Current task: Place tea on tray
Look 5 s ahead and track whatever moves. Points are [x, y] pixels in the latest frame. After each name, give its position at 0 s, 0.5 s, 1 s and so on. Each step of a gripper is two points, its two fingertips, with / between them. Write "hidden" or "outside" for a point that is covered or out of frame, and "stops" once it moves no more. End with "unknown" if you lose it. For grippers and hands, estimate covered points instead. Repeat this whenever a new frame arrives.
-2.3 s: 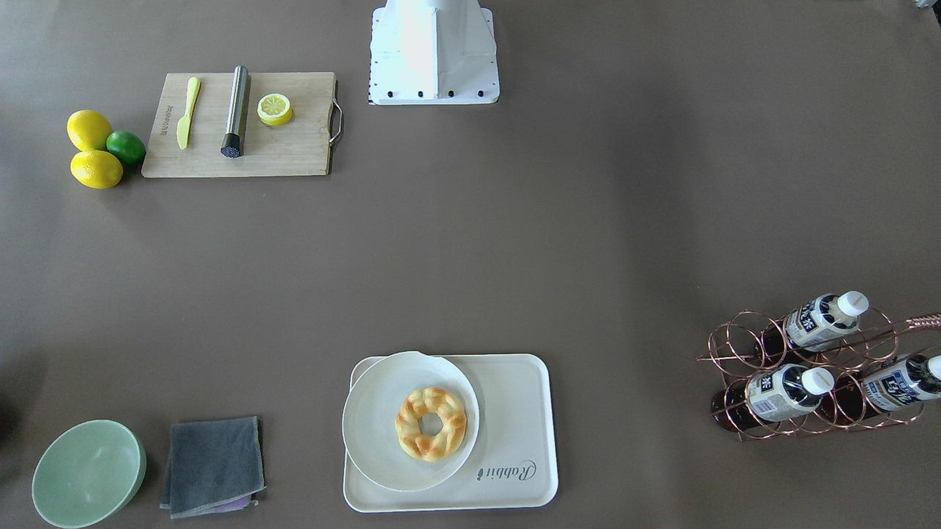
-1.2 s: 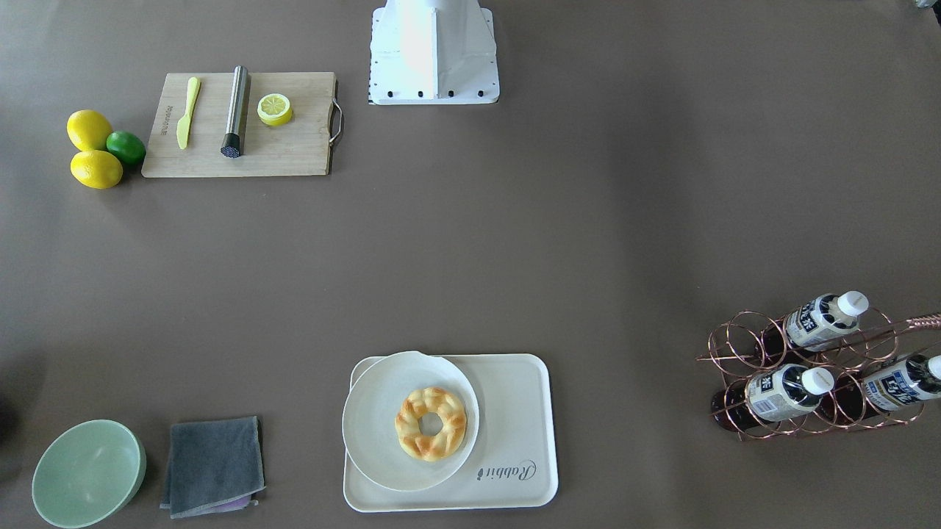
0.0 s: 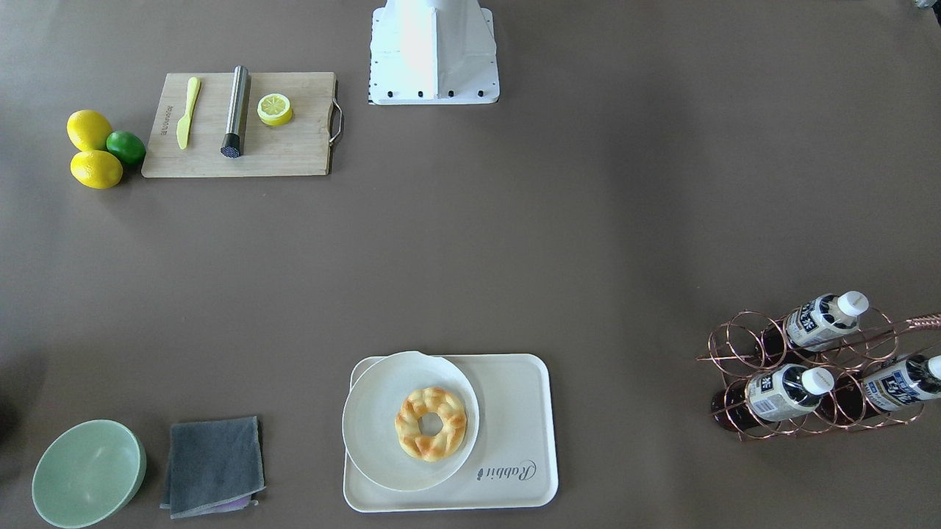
dark tea bottle with white cap: [807, 329] [807, 329] [807, 329] [807, 329] [807, 329] [807, 329] [807, 329] [807, 329] [813, 327] [831, 318] [850, 310]
robot's left gripper: outside outside outside outside/[923, 170] outside/[878, 211] [905, 259]/[840, 246] [888, 290]/[826, 279] [885, 305]/[823, 294] [872, 308]/[832, 301] [862, 308]/[837, 304] [888, 294]/[862, 288]

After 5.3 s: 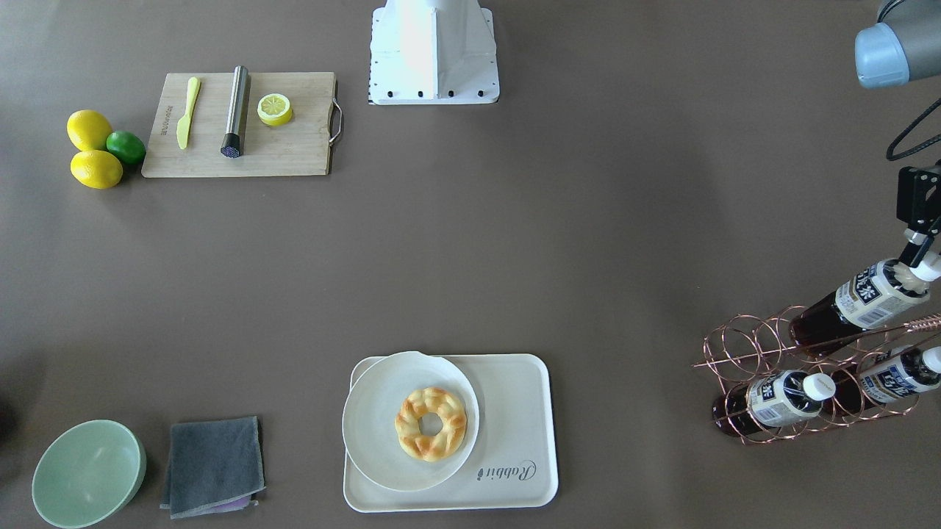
dark tea bottle with white cap: [862, 304] [851, 269] [821, 236] [674, 223] [527, 210] [449, 205] [443, 209] [436, 210] stops
robot's left gripper: [936, 273]/[908, 266] outside [894, 191]/[864, 185] [638, 169]/[611, 165] [490, 158]/[467, 155] [463, 171]/[442, 169] [460, 173]/[438, 171] [474, 164]/[422, 159] [535, 168]/[472, 159] [642, 217]/[580, 203] [758, 245]/[698, 227]
robot's right gripper: outside outside outside outside outside outside outside [27, 235]/outside [242, 221]/[175, 239] [404, 172]/[341, 183] [443, 163]/[383, 170]

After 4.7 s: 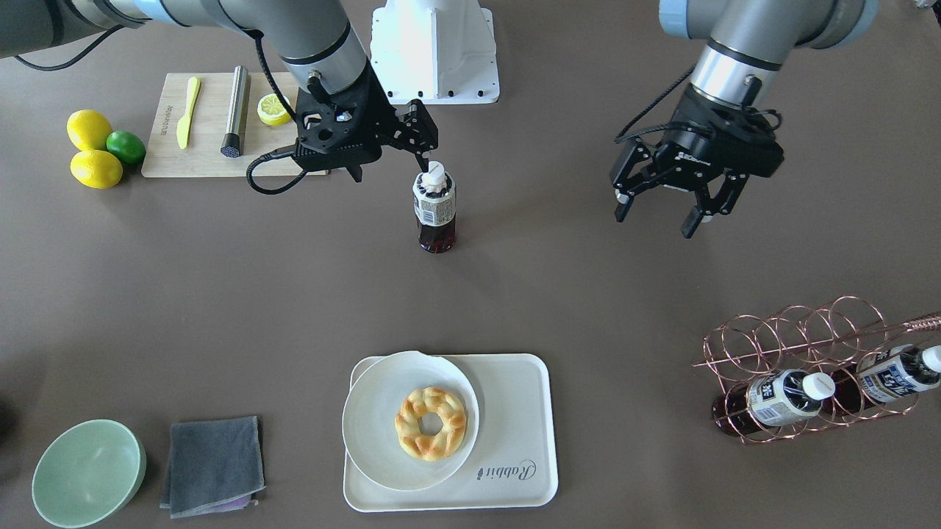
dark tea bottle with white cap: [435, 210] [435, 210] [436, 210] [442, 206] [463, 260] [489, 328] [515, 395] [518, 405] stops
robot's left gripper: [680, 233]/[618, 217] [777, 243]/[716, 226] [800, 235]/[741, 218] [810, 231]/[753, 214] [860, 213]/[805, 197] outside/[889, 159] outside/[908, 147] outside/[910, 154] stops
robot's right gripper: [423, 168]/[361, 177] [449, 160]/[389, 167] [456, 168]/[404, 172] [452, 164]/[430, 165] [454, 179]/[432, 181] [509, 262]/[483, 262] [541, 356]/[515, 355] [541, 382]/[515, 380] [557, 385]/[500, 379] [456, 386]/[367, 375] [187, 363]/[95, 365]

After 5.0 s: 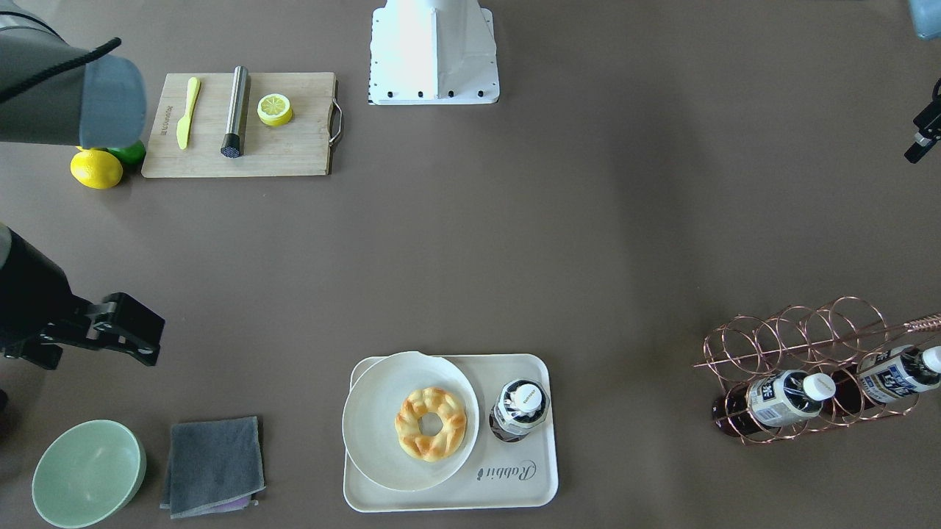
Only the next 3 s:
robot's left gripper: outside/[912, 160] outside/[906, 165] outside outside outside stops
robot's right gripper: [163, 355]/[71, 359] outside outside outside outside stops

